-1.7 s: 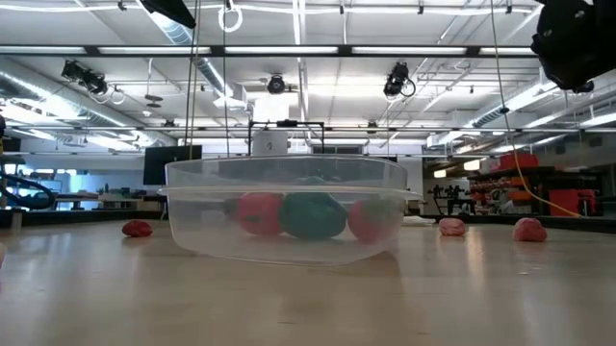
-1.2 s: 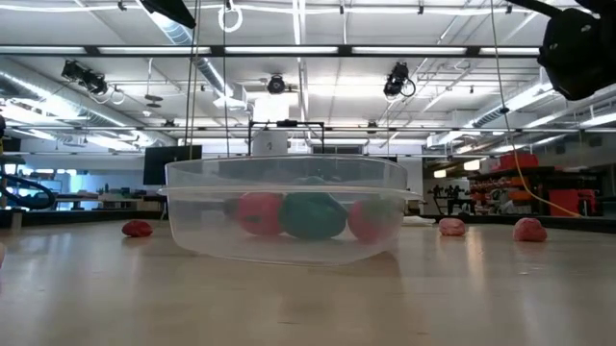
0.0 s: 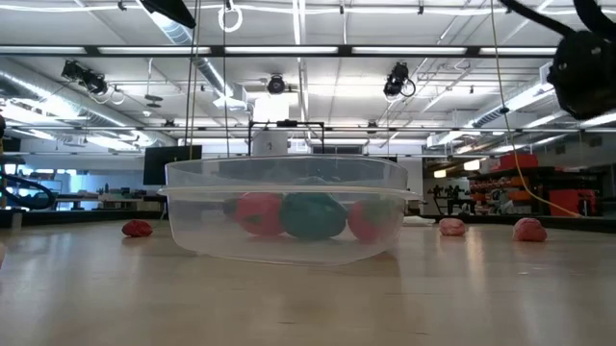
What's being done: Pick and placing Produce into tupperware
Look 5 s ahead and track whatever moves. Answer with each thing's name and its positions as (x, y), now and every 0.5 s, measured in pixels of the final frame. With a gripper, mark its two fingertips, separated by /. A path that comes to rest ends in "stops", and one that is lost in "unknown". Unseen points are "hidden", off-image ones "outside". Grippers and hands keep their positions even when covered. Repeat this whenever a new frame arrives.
red toy strawberry: hidden (423, 156) (310, 158) (331, 197) (351, 219) stops
dark red toy cherry: (138, 229) (138, 229) (138, 229) (138, 229) (138, 229) (138, 229) (138, 229) (138, 229) (141, 229) (150, 227) (186, 194)
robot's left gripper: (193, 26)/(192, 24) (200, 19)/(200, 17) (199, 21)/(198, 19) (199, 20)/(199, 19) (201, 24)/(200, 21) (186, 91)/(181, 85) (162, 188)/(158, 185) (144, 216)/(141, 213) (137, 240)/(134, 239) (146, 237)/(145, 237) (224, 140)/(223, 139)
robot's right gripper: outside (379, 101)/(379, 101) (284, 116)/(284, 117) (309, 164)/(310, 165) (294, 127)/(306, 142) (299, 98)/(311, 115) (320, 57)/(329, 79) (318, 63)/(328, 84) (319, 65)/(328, 85) (319, 65)/(328, 85) (320, 59)/(329, 76)

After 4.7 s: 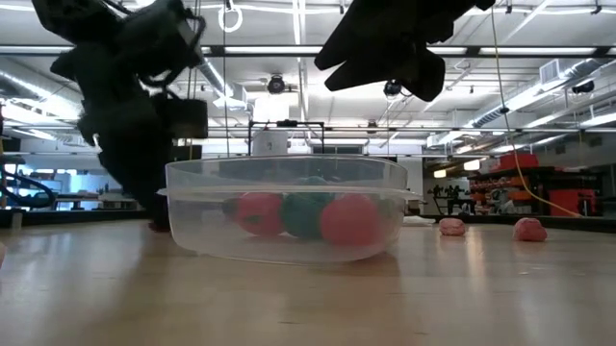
dark red toy cherry: (163, 224) (202, 174) (212, 211) (210, 231) stops
dark red toy cherry: hidden hidden hidden hidden hidden hidden hidden hidden (225, 123) hidden (237, 226)
robot's left gripper: (170, 226)/(169, 225) (220, 116)/(218, 115) (249, 150)/(228, 133) (240, 151)/(237, 153) (238, 200)/(235, 202) (246, 203)/(242, 205) (248, 227)/(245, 232) (248, 229)/(248, 230) (234, 124)/(233, 122) (265, 151)/(245, 138) (304, 77)/(293, 53)
robot's right gripper: (318, 66)/(328, 86) (324, 52)/(334, 69) (329, 57)/(338, 74) (332, 61)/(341, 78) (332, 62)/(341, 79) (332, 62)/(341, 79) (333, 64)/(342, 80) (334, 65)/(343, 81) (337, 70)/(345, 85) (335, 73)/(345, 88) (374, 131)/(384, 137)

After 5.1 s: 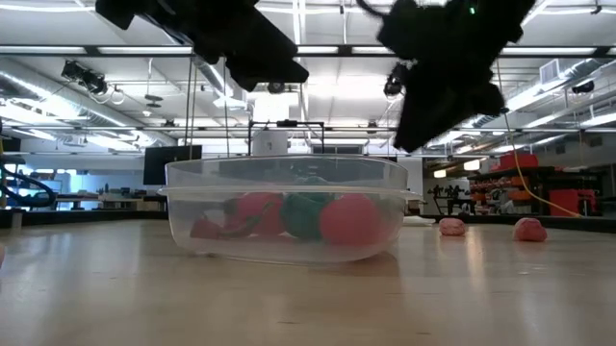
pink toy cherry: (451, 227) (451, 227) (451, 227) (451, 227) (452, 227) (456, 227) (419, 212) (354, 146) (333, 134) (281, 206) (267, 227)
robot's left gripper: (304, 78)/(294, 55) (300, 89)/(291, 70) (299, 90)/(290, 72) (299, 90)/(290, 72) (299, 90)/(290, 72) (299, 90)/(290, 72) (305, 78)/(298, 61) (297, 72)/(293, 55) (282, 79)/(282, 69) (280, 86)/(281, 78) (278, 88)/(279, 82)
robot's right gripper: (392, 145)/(403, 149) (444, 196)/(459, 192) (447, 217)/(467, 212) (428, 210)/(448, 208) (441, 226)/(462, 224) (442, 227)/(460, 226) (418, 217)/(427, 219) (346, 132)/(354, 139) (333, 126)/(341, 136) (316, 126)/(330, 143) (500, 179)/(513, 182)

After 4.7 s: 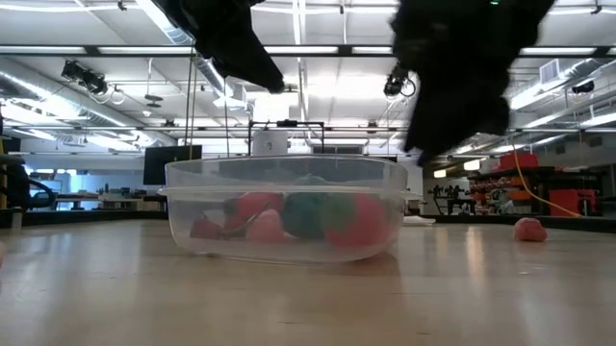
pink toy cherry: (529, 230) (529, 230) (529, 230) (530, 230) (523, 228) (433, 164) (338, 136) hidden hidden hidden hidden
robot's left gripper: (279, 87)/(280, 81) (279, 88)/(279, 82) (279, 87)/(279, 82) (279, 87)/(279, 82) (279, 87)/(279, 82) (278, 86)/(278, 81) (248, 56)/(246, 49) (217, 66)/(213, 55) (56, 90)/(27, 71) (55, 183)/outside outside
robot's right gripper: (395, 148)/(409, 163) (505, 185)/(518, 185) (526, 222)/(541, 216) (517, 240)/(535, 235) (515, 240)/(528, 237) (431, 165)/(439, 168) (329, 121)/(340, 135) (316, 132)/(334, 154) (321, 133)/(336, 152) (322, 57)/(328, 76) (338, 5)/(345, 23)

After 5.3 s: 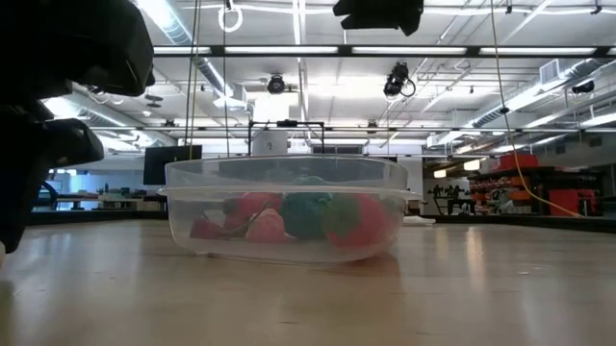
pink toy cherry: (267, 227) (267, 227) (267, 227) (267, 227) (257, 226) (244, 226) stops
pink toy cherry: (0, 255) (0, 255) hidden (224, 90) (249, 146) (281, 216) (287, 230) stops
robot's left gripper: outside outside outside (200, 80)/(197, 77) (250, 132)/(249, 122) (196, 41)/(195, 35) outside outside (131, 7)/outside outside (145, 55)/(134, 45)
robot's right gripper: (334, 12)/(342, 25) (334, 22)/(343, 34) (348, 32)/(349, 51) (363, 37)/(362, 58) (364, 38)/(362, 59) (364, 38)/(362, 58) (389, 33)/(384, 53) outside outside outside/(452, 7) (491, 9)/(466, 38)

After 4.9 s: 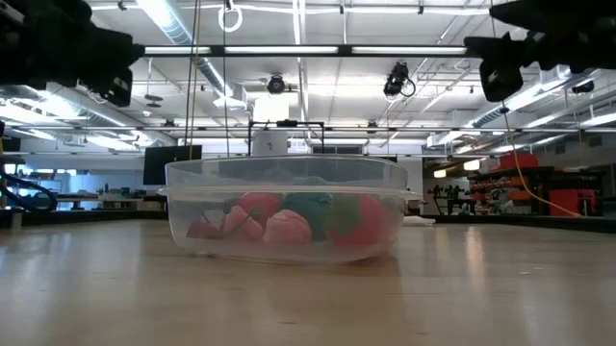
robot's left gripper: (144, 52)/(133, 43) (145, 44)/(135, 34) (145, 43)/(134, 33) (145, 43)/(134, 32) (145, 46)/(134, 37) (136, 103)/(125, 95) (138, 100)/(128, 92) stops
robot's right gripper: (488, 7)/(464, 37) (501, 13)/(475, 41) outside/(491, 29) (522, 5)/(492, 34) (512, 43)/(487, 69) (498, 97)/(482, 117) (498, 112)/(483, 131) (498, 111)/(482, 129) (497, 106)/(482, 124) stops

